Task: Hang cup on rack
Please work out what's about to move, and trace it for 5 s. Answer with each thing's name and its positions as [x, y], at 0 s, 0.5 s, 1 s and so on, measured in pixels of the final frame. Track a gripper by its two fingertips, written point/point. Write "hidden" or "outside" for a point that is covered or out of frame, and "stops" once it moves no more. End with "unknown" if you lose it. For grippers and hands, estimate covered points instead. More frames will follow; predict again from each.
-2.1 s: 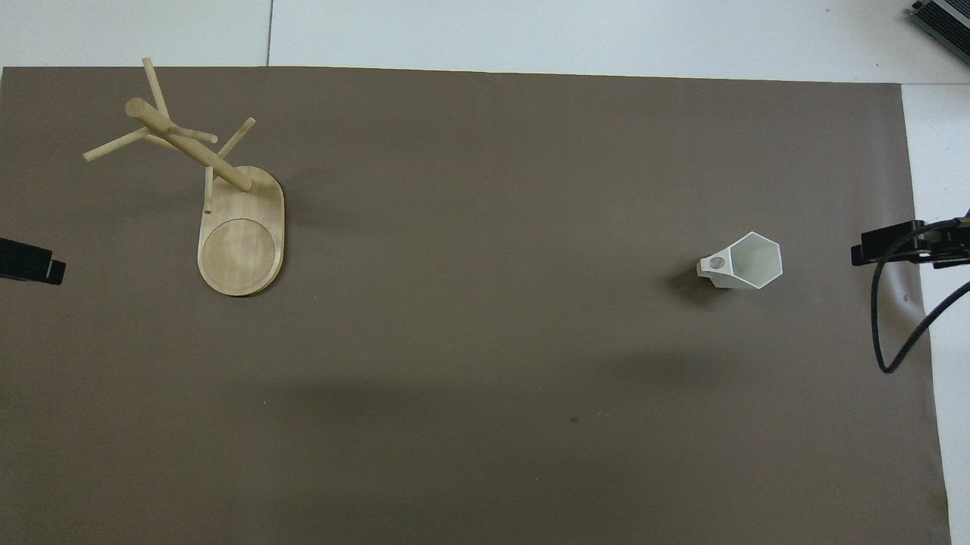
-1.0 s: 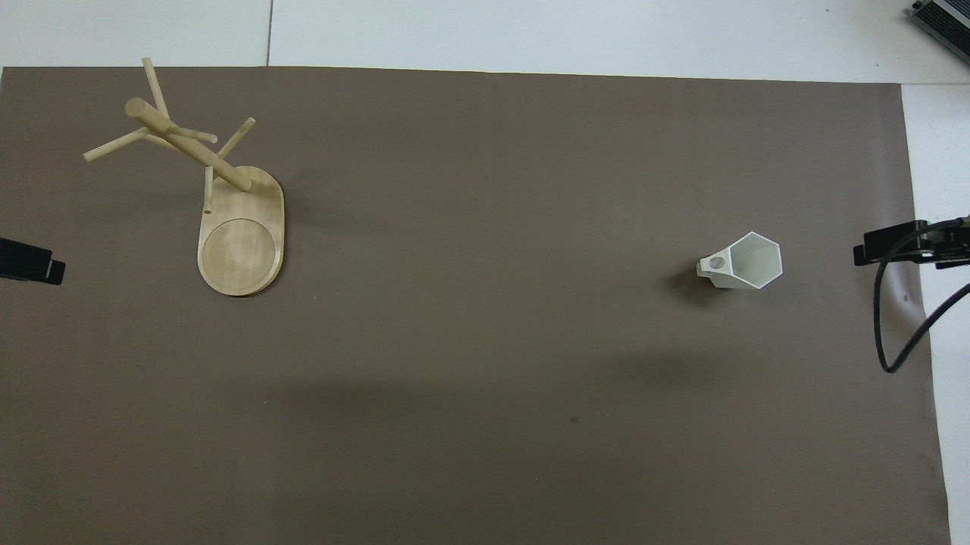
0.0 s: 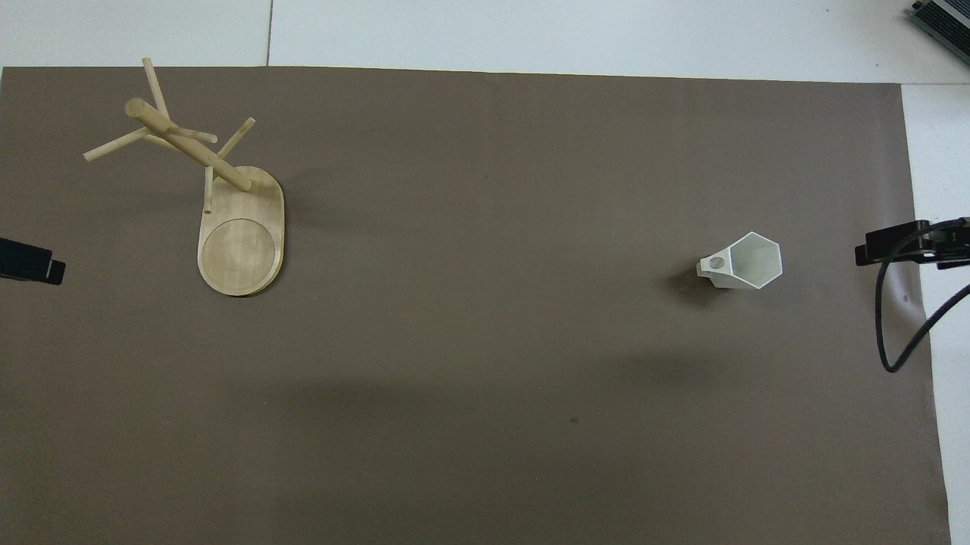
robot's right gripper: [939, 259]/[862, 256] [939, 259]/[863, 256] [941, 260]/[864, 256] [942, 260]/[865, 256] [928, 243]/[854, 239] [896, 241]/[827, 237] [859, 239]/[797, 234] [835, 236]/[776, 232] [822, 252]/[765, 247] [814, 264]/[760, 256] [806, 269]/[758, 259]

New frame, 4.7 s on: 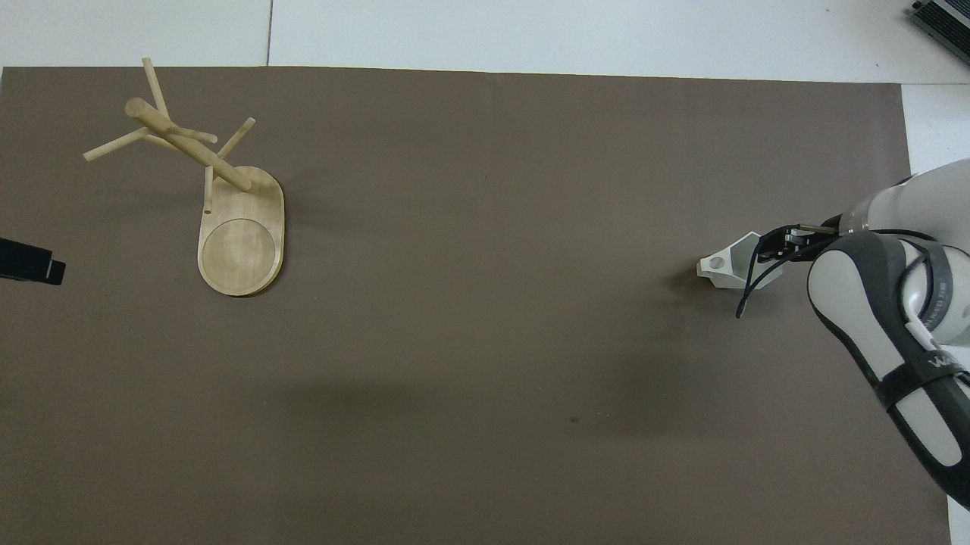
white hexagonal cup: [744, 262] [744, 262] [746, 260] [750, 254] [742, 241] [721, 219] [661, 214] [592, 223] [530, 231] [481, 220] [446, 218]
robot's left gripper: [39, 272]/outside [39, 272]/outside [39, 272]/outside [39, 272]/outside [39, 272]/outside [39, 272]/outside [39, 272]/outside [39, 272]/outside [39, 272]/outside [58, 274]/outside [108, 278]/[21, 254]
robot's right gripper: [812, 266]/[760, 255] [804, 271]/[757, 261] [782, 267]/[769, 264] [783, 260]/[781, 260] [785, 253]/[783, 253] [757, 224]/[755, 224] [696, 222]/[694, 222] [639, 231]/[638, 231] [573, 238]/[571, 238] [522, 229]/[521, 228] [487, 226]/[485, 225]

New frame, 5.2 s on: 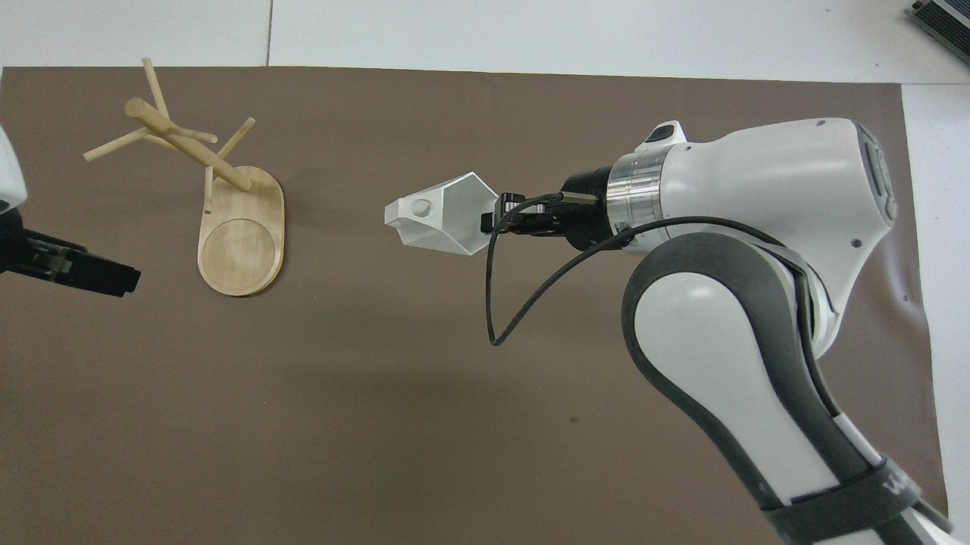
white hexagonal cup: [446, 215] [442, 213] [426, 206] [426, 205] [426, 207] [423, 223] [423, 228] stops
robot's left gripper: [151, 280]/[73, 245] [187, 274]/[130, 220] [207, 279]/[173, 215] [270, 272]/[259, 196] [312, 274]/[310, 198] [350, 268]/[342, 195] [371, 274]/[360, 205] [390, 280]/[378, 211] [400, 277]/[387, 208] [400, 268]/[390, 216] [398, 270]/[389, 219]
robot's right gripper: [487, 223]/[485, 222] [469, 216]/[467, 216] [469, 213]/[467, 213] [469, 213]/[467, 213] [469, 215]/[467, 214] [466, 230]/[464, 230] [465, 236]/[463, 235] stops

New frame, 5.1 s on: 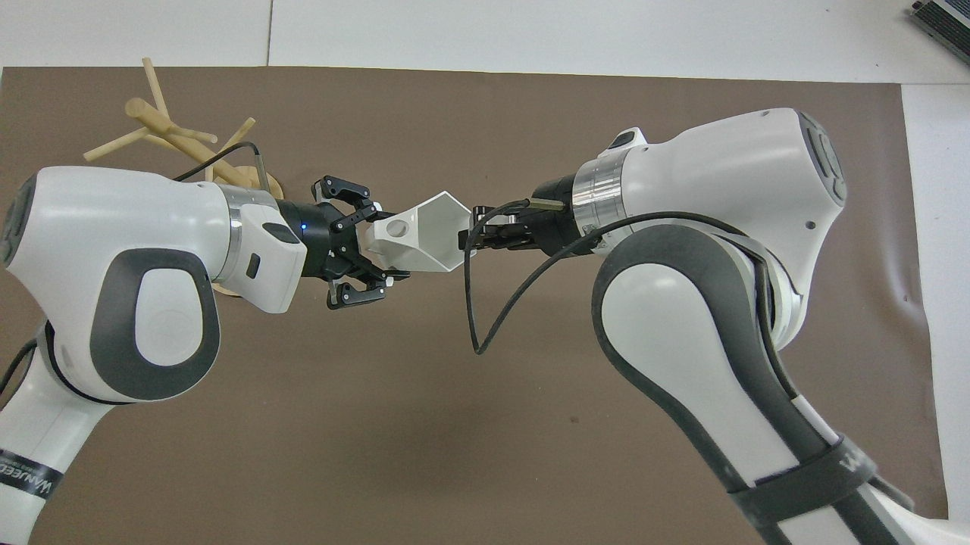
white hexagonal cup: [420, 235] [417, 236] [417, 239] [417, 243] [406, 240] [375, 230] [348, 221] [322, 218] [300, 210] [286, 200] [278, 188]
robot's left gripper: [398, 270]/[389, 219] [395, 271]/[387, 221] [394, 271]/[387, 221] [395, 278]/[388, 228] [385, 274]/[377, 225] [347, 267]/[338, 218] [305, 258]/[292, 210] [299, 260]/[281, 216] [286, 255]/[262, 215] [277, 248]/[246, 213] [274, 234]/[237, 207]
robot's right gripper: [464, 241]/[463, 241] [463, 242]/[461, 242] [462, 243]/[460, 243] [482, 236]/[454, 234] [493, 235]/[456, 232] [517, 225]/[480, 220] [634, 249]/[593, 251] [778, 245]/[736, 242] [844, 245]/[798, 241] [866, 249]/[818, 246] [916, 250]/[840, 248]

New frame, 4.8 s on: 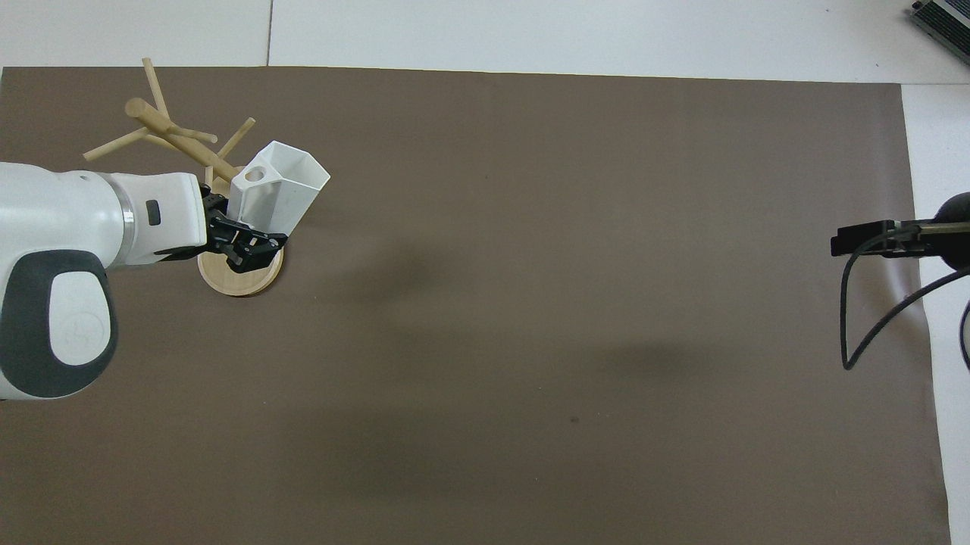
white hexagonal cup: [279, 191] [276, 181] [266, 171] [259, 165] [254, 160] [243, 152] [232, 147] [227, 147] [218, 147] stops
robot's left gripper: [272, 238]/[238, 207] [276, 223]/[238, 200] [272, 214]/[232, 197] [269, 205]/[228, 192] [270, 197]/[228, 189] [261, 187]/[220, 184] [256, 180]/[215, 184] [253, 174]/[216, 185] [246, 172]/[211, 186] [242, 169]/[207, 183] [242, 160]/[194, 178]
robot's right gripper: [909, 246]/[837, 245] [935, 253]/[858, 249] [939, 259]/[860, 257] [934, 268]/[851, 271] [958, 273]/[875, 271] outside/[895, 260] outside/[890, 260] stops

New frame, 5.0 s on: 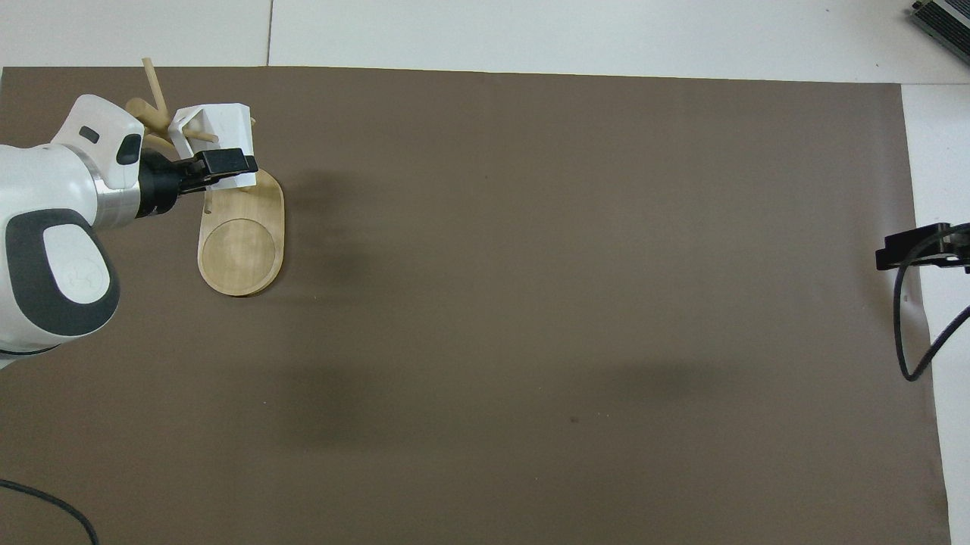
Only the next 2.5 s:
robot's left gripper: [242, 160]/[194, 179] [242, 155]/[193, 174] [217, 163]/[163, 178] [158, 187]/[82, 185] [84, 205]/outside [46, 246]/outside

